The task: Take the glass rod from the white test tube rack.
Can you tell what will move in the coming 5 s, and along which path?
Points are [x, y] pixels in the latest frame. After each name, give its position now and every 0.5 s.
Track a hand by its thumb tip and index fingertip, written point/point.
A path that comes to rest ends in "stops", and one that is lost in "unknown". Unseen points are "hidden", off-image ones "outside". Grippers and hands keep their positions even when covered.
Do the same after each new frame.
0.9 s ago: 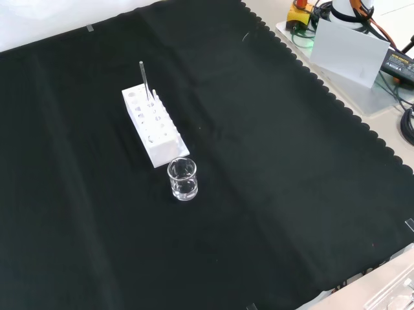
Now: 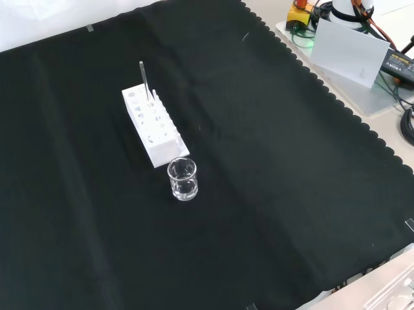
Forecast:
white and black robot hand: outside outside outside outside outside outside [134, 8]/[177, 12] [126, 31]/[163, 31] [119, 51]/[151, 48] [118, 58]/[145, 55] [119, 62]/[144, 59]

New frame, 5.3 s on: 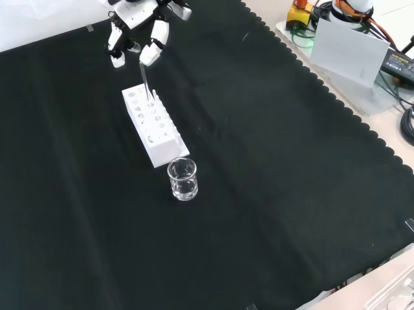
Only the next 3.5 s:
glass rod: [146, 91] [146, 91] [146, 91] [145, 91] [145, 90] [144, 83] [145, 71] [151, 62]
white and black robot hand: [119, 65]/[144, 62] [122, 71]/[145, 68] [126, 72]/[148, 71] [131, 74]/[147, 73] [136, 71]/[146, 71] [135, 63]/[146, 63] [137, 46]/[149, 47] [149, 29]/[160, 31]

